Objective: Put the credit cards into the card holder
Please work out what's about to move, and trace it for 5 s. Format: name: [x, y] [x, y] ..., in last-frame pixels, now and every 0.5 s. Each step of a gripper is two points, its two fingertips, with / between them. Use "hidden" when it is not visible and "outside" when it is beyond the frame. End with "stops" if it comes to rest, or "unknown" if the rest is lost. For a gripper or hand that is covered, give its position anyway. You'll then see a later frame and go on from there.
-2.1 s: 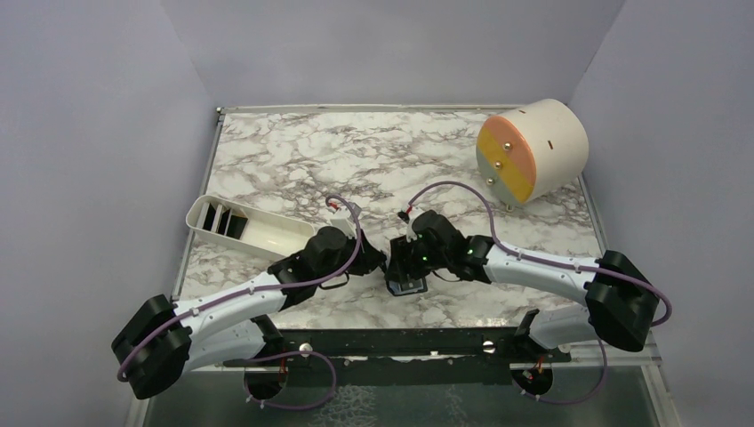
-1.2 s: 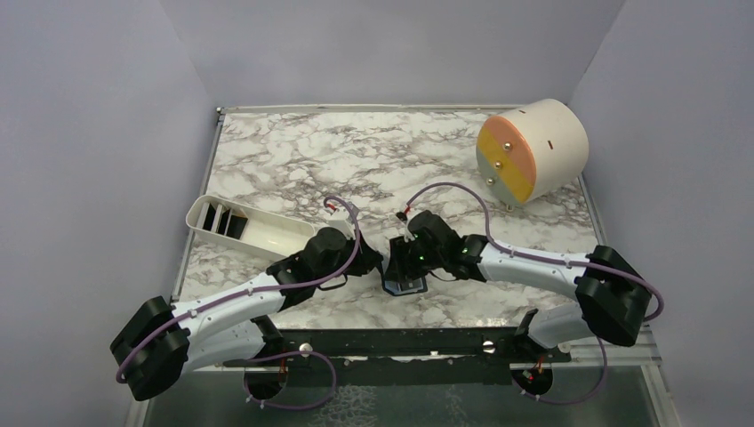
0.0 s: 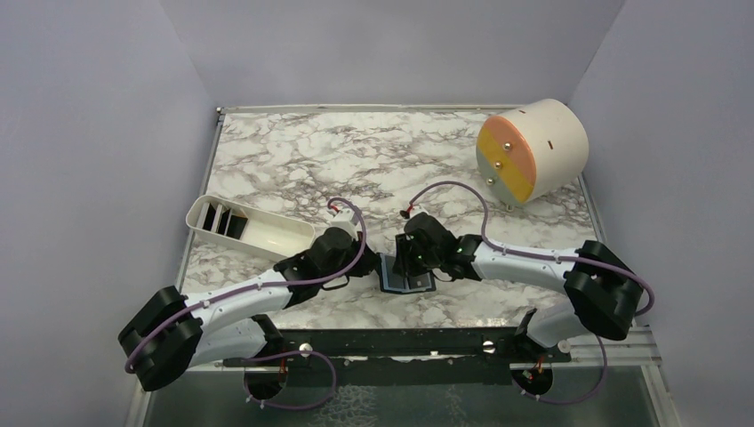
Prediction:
robot's left gripper: [379, 258]/[379, 258] [379, 258]/[379, 258] [376, 259]/[376, 259] [373, 251]/[384, 251] [381, 261]/[395, 261] [379, 266]/[393, 266] [381, 265]/[395, 264] [381, 260]/[395, 260] [381, 256]/[395, 256] [379, 262]/[394, 262] [381, 263]/[396, 262]

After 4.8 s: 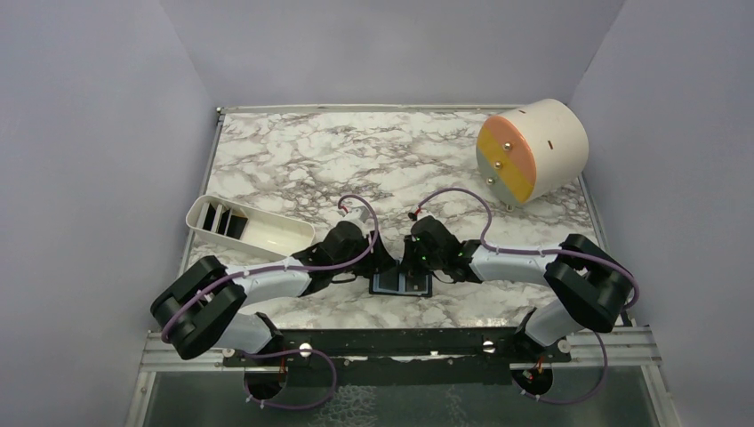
long white tray: [251, 229] [251, 229] [251, 229] [251, 229] [251, 229] [251, 229] [251, 229] [251, 229] [254, 229] [278, 230] [297, 230]
robot's left gripper: [380, 263]/[395, 262] [385, 260]/[399, 259] [388, 264]/[402, 262] [395, 263]/[408, 261] [397, 266]/[409, 263] [389, 262]/[399, 261] [355, 247]/[375, 247] [304, 226]/[328, 222] [319, 233]/[333, 232] [346, 229]/[357, 228] [345, 205]/[365, 206]
robot's right gripper: [400, 269]/[402, 268] [398, 268]/[399, 267] [392, 266]/[396, 265] [396, 266]/[400, 265] [410, 264]/[415, 263] [414, 253]/[420, 252] [397, 264]/[405, 261] [395, 267]/[415, 263] [398, 265]/[418, 260] stops

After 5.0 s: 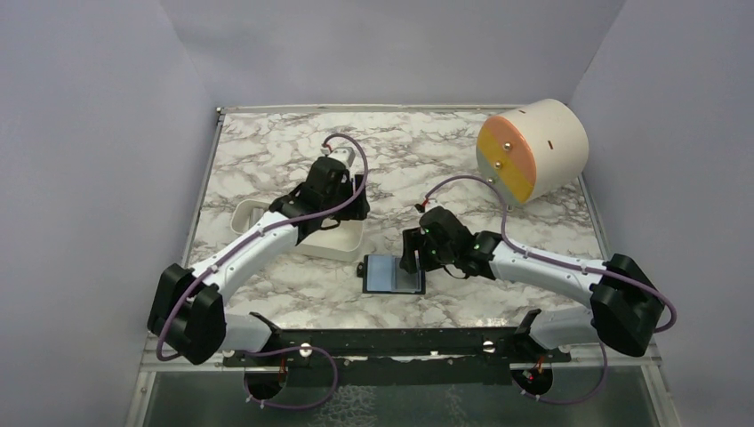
robot's left gripper: [346, 205]/[366, 206] [268, 205]/[292, 206] [250, 219]/[273, 220] [244, 213]/[262, 215] [243, 213]/[264, 215] [245, 211]/[268, 213] [244, 217]/[264, 219] [238, 218]/[254, 220] [232, 220]/[249, 221] stops

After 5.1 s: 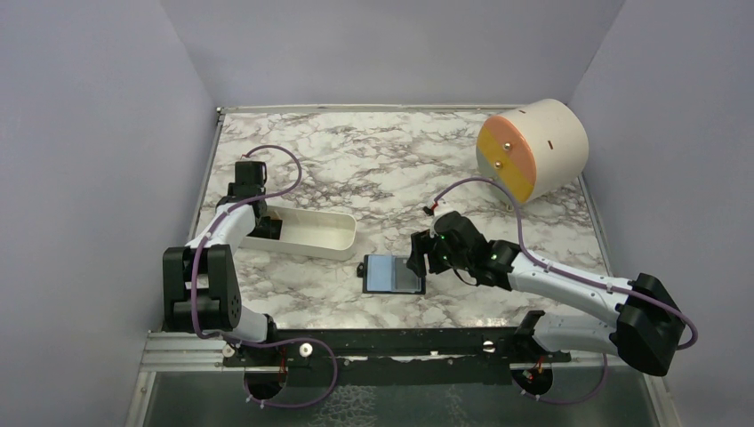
black credit card: [264, 224] [263, 223] [262, 222] [262, 222] [262, 222] [262, 222] [262, 222] [262, 220] [257, 218] [250, 212] [301, 205]
robot's left gripper: [232, 219]/[245, 220] [234, 219]/[243, 220] [234, 219]/[242, 220] [232, 219]/[242, 220] [233, 219]/[241, 220] [234, 219]/[239, 219] [232, 220]/[242, 221] [235, 219]/[239, 219] [236, 217]/[236, 217] [239, 189]/[239, 189] [300, 189]/[300, 189]

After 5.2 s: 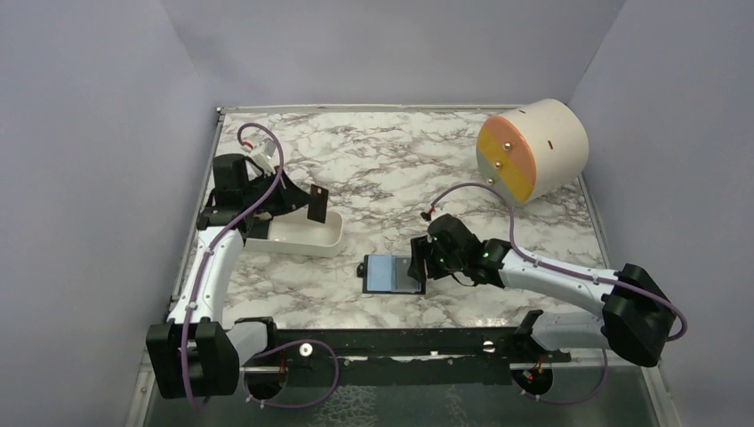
black credit card: [318, 203] [360, 234] [379, 254] [384, 264] [384, 272] [385, 272] [388, 272] stops
robot's left gripper: [313, 196]/[313, 196] [358, 227]/[358, 227] [373, 246]/[373, 246] [382, 256]/[382, 256] [379, 266]/[379, 266] [381, 264]/[381, 264] stops

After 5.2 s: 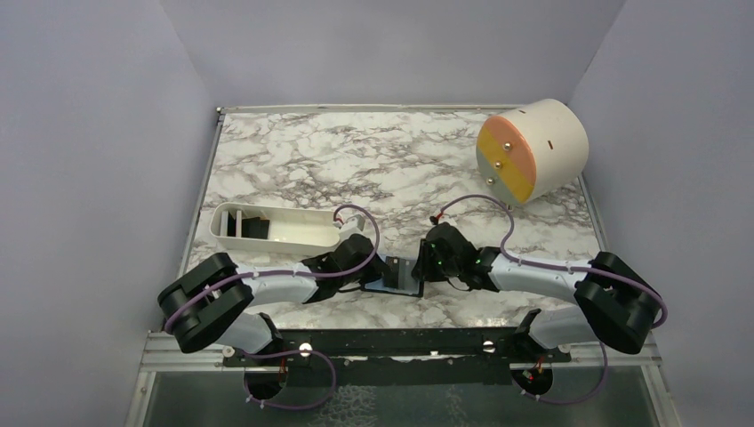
black credit card: [392, 272] [393, 273] [396, 274] [401, 276] [403, 277] [406, 275] [416, 277] stops
robot's left gripper: [386, 268]/[388, 267] [382, 266]/[393, 263] [385, 270]/[396, 268] [391, 271]/[401, 270] [396, 272]/[405, 271] [398, 271]/[408, 271] [404, 273]/[412, 272] [402, 269]/[402, 269] [406, 274]/[406, 274] [410, 275]/[410, 275] [401, 258]/[413, 259]
robot's right gripper: [412, 273]/[420, 273] [416, 276]/[424, 276] [417, 278]/[424, 278] [415, 277]/[422, 277] [415, 276]/[421, 276] [418, 274]/[425, 274] [426, 272]/[434, 272] [435, 272]/[441, 272] stops

